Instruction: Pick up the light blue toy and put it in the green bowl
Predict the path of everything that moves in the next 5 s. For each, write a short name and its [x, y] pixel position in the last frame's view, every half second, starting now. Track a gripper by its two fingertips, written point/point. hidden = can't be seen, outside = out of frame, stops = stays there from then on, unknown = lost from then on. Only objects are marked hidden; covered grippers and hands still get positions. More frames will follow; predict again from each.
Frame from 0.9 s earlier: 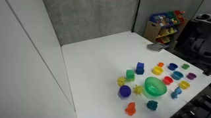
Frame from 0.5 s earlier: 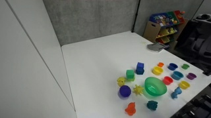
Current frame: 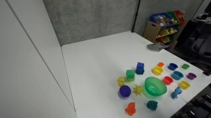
gripper: outside/[206, 35] outside/[195, 40] [208, 44]/[192, 43] [208, 53]/[193, 53] [210, 58]/[195, 57] [210, 60]/[197, 60] [208, 69]/[196, 70] [200, 76]/[189, 77] [192, 81]/[181, 82] [187, 86]/[176, 87] [187, 90]/[176, 90]

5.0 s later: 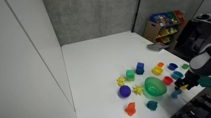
light blue toy: [176, 93] [178, 94] [177, 89] [169, 80] [164, 77] [161, 79] [158, 81] [157, 77] [157, 77] [158, 80] [158, 82]
green bowl: [155, 87] [155, 87] [155, 87] [155, 87] [155, 87] [156, 86] [156, 85] [156, 81] stops
gripper: [187, 90]/[176, 90] [182, 92]/[177, 92] [181, 88]/[178, 88] [175, 78]/[171, 78] [168, 75]/[165, 75] [165, 78]/[162, 78] [161, 79]/[158, 80] [160, 75]/[157, 76] [160, 72]/[156, 73] [165, 71]/[156, 73] [176, 63]/[166, 65]

